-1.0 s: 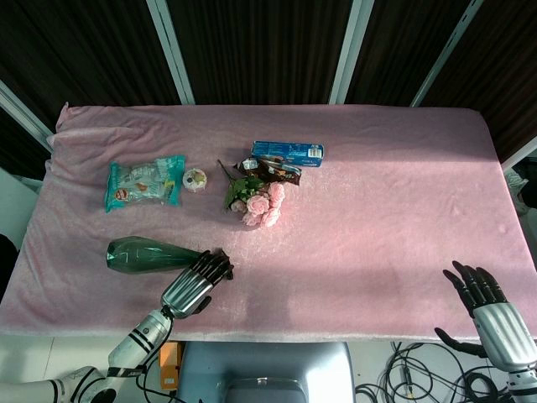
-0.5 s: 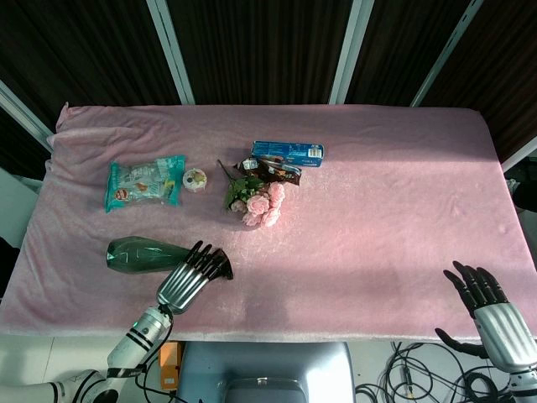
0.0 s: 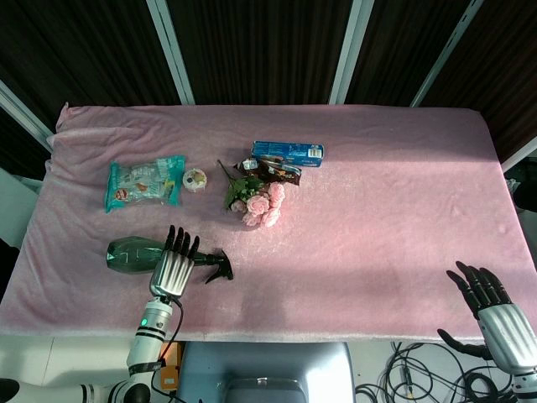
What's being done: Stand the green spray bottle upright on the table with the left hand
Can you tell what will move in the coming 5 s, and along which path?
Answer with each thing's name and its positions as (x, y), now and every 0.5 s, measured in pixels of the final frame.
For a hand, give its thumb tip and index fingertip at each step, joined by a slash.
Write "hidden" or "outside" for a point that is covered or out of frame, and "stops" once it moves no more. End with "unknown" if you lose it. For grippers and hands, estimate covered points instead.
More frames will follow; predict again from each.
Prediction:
green spray bottle: (164, 257) (166, 254) (169, 248) (177, 232) (148, 222) (146, 233) (146, 233) (146, 233) (144, 233) (138, 233) (136, 233)
left robot hand: (186, 269)/(197, 237) (190, 269)/(200, 242) (195, 266)/(207, 249) (191, 245)/(198, 219) (143, 230)/(128, 202) (145, 241)/(138, 214) (146, 243)/(138, 216) (145, 242)/(138, 216) (143, 241)/(136, 215) (139, 243)/(127, 214) (114, 255)/(103, 216)

